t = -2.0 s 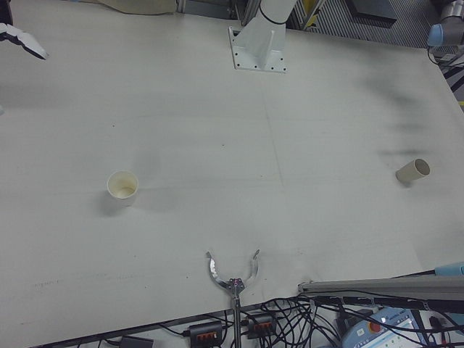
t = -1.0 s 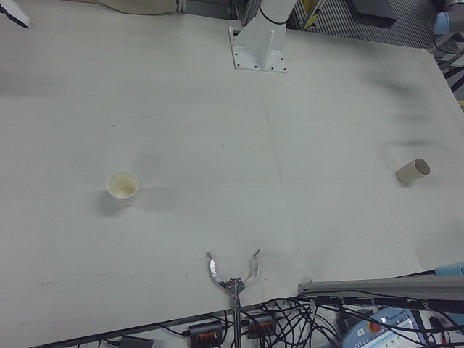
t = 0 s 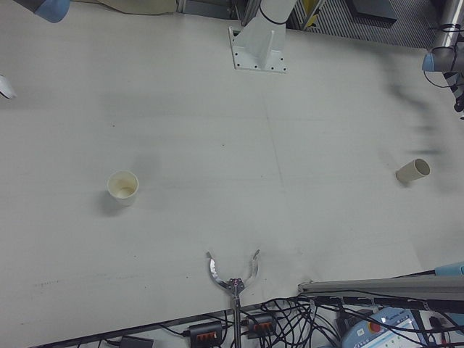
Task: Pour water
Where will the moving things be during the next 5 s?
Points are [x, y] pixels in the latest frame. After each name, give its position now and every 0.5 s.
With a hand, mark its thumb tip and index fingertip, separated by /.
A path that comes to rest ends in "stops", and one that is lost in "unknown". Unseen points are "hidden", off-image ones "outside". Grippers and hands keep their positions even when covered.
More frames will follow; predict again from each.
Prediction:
left robot hand: [14, 96]/[0, 149] [19, 107]/[0, 159] [23, 112]/[0, 165] [26, 114]/[0, 167] [26, 117]/[0, 170] [26, 120]/[0, 173] [26, 124]/[0, 177] [26, 128]/[0, 181] [26, 129]/[0, 182] [21, 129]/[0, 182] [15, 129]/[0, 183]
right robot hand: outside [423, 137]/[463, 174] [418, 142]/[457, 177] [410, 150]/[447, 182] [406, 151]/[439, 183] [403, 153]/[432, 184] [400, 156]/[426, 186] [397, 159]/[420, 188] [397, 160]/[418, 187] [398, 161]/[419, 183] [399, 162]/[419, 178]

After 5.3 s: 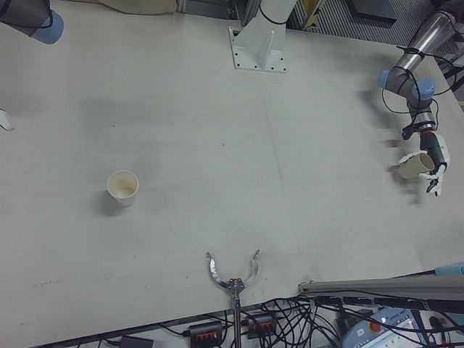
white paper cup: [123, 188] [123, 188] [123, 188] [123, 188] [123, 188] [123, 188] [123, 188] [123, 188] [124, 185] [124, 182] [128, 171]
beige paper cup: [416, 166] [410, 164] [406, 163] [404, 163] [403, 163] [403, 163] [403, 163] [404, 162] [404, 162] [404, 162] [394, 159]
left robot hand: [12, 129]/[0, 183] [10, 153]/[0, 205] [21, 169]/[12, 217] [47, 171]/[40, 217] [74, 173]/[67, 217] [94, 172]/[89, 214] [110, 170]/[109, 210] [127, 168]/[128, 206] [127, 167]/[131, 203] [126, 165]/[133, 199] [129, 154]/[137, 190]
right robot hand: [399, 162]/[419, 175] [396, 165]/[409, 173] [393, 166]/[403, 172] [391, 166]/[401, 172] [388, 165]/[399, 172] [388, 165]/[398, 172] [388, 165]/[398, 172] [389, 165]/[399, 172] [389, 164]/[399, 172] [389, 164]/[399, 171] [380, 162]/[389, 169]

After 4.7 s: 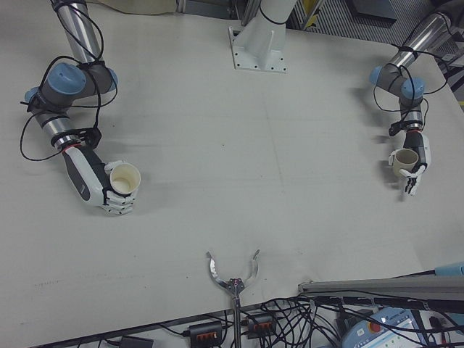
white paper cup: [125, 181] [131, 162] [138, 142] [147, 124] [187, 121] [227, 117] [249, 117] [257, 119] [254, 117] [227, 106] [201, 95]
beige paper cup: [405, 162] [385, 157] [365, 153] [347, 149] [336, 150] [325, 152] [313, 150] [301, 145] [298, 143] [312, 148] [326, 152]
left robot hand: [126, 165]/[134, 198] [131, 144]/[141, 182] [136, 123]/[147, 166] [143, 104]/[155, 151] [182, 103]/[193, 146] [221, 102]/[230, 140] [243, 103]/[249, 138] [252, 105]/[255, 140] [250, 102]/[251, 138] [226, 88]/[225, 130] [202, 74]/[199, 122]
right robot hand: [389, 164]/[399, 171] [371, 160]/[379, 167] [353, 155]/[359, 162] [336, 152]/[339, 158] [325, 152]/[328, 160] [315, 153]/[317, 162] [304, 151]/[305, 160] [293, 147]/[292, 155] [290, 145]/[288, 153] [302, 150]/[303, 157] [315, 154]/[318, 161]

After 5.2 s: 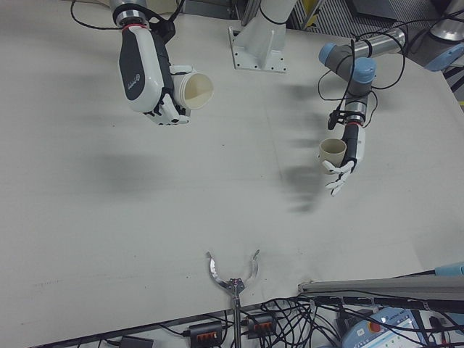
white paper cup: [191, 91] [131, 116] [71, 141] [47, 151] [39, 153] [36, 155] [34, 159] [33, 163] [24, 168] [11, 174] [1, 178]
beige paper cup: [332, 154] [369, 157] [406, 159] [419, 163] [420, 166] [417, 169] [411, 179] [404, 190] [402, 194] [404, 195] [406, 195]
left robot hand: [193, 69]/[188, 119] [143, 98]/[131, 143] [94, 127]/[73, 167] [70, 138]/[48, 175] [59, 139]/[39, 177] [53, 137]/[36, 178] [51, 142]/[34, 182] [49, 146]/[32, 186] [37, 147]/[24, 192] [17, 146]/[10, 201] [2, 145]/[0, 207]
right robot hand: [320, 156]/[323, 162] [355, 158]/[362, 165] [390, 161]/[401, 168] [403, 164]/[415, 171] [406, 164]/[418, 176] [406, 158]/[417, 181] [411, 153]/[431, 186] [416, 147]/[445, 191] [423, 147]/[454, 193] [432, 150]/[459, 192] [438, 153]/[463, 191]

